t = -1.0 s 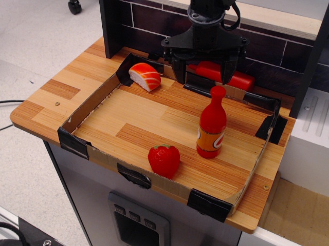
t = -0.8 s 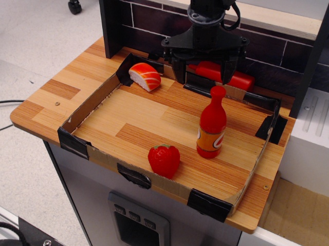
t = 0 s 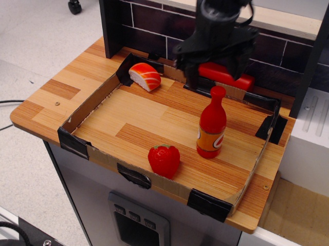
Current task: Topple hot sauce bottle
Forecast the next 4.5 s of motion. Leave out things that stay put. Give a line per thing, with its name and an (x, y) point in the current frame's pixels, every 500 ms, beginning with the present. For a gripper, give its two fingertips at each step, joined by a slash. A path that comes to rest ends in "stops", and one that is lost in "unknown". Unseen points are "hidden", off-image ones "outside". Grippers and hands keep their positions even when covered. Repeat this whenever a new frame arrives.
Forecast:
red hot sauce bottle: (212, 127) (212, 127) (212, 127) (214, 126) (221, 134) (231, 138) (231, 140) (226, 136) (229, 151) (229, 151)
black robot gripper: (193, 88)/(236, 80) (198, 95)/(243, 87) (199, 104)/(246, 98) (214, 101)/(238, 98) (225, 109)/(244, 104) (227, 110)/(243, 101) (214, 110)/(230, 101) (203, 110)/(219, 103) (206, 125)/(225, 119) (195, 112)/(229, 104)

